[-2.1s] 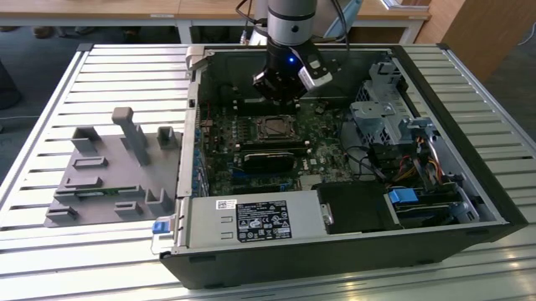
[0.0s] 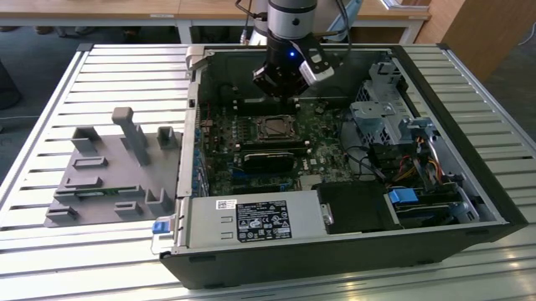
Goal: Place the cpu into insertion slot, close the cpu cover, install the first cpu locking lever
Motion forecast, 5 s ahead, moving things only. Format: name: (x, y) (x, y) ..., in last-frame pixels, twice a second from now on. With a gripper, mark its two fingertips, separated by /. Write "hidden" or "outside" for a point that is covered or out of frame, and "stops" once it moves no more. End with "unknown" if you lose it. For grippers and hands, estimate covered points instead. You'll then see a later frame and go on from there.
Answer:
metal CPU locking lever: (291, 130) (291, 130) (291, 130) (291, 130) (290, 130) (289, 130) (286, 131) (283, 131) (281, 133) stops
gripper: (281, 112)/(281, 112) (282, 116)/(282, 116) (283, 122)/(283, 122) (285, 128)/(284, 128) (284, 132)/(283, 132) (283, 134)/(283, 134) (280, 135)/(279, 135) (276, 136)/(276, 136) (271, 138)/(271, 138) stops

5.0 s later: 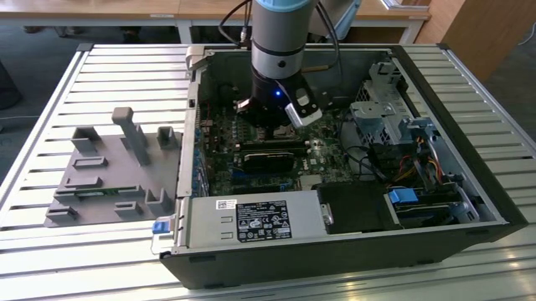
gripper: (269, 141)/(268, 141) (267, 142)/(267, 142) (265, 142)/(265, 142) (264, 142)/(264, 142) (264, 143)/(264, 143) (262, 143)/(262, 143) (261, 144)/(261, 144) (261, 143)/(261, 144) stops

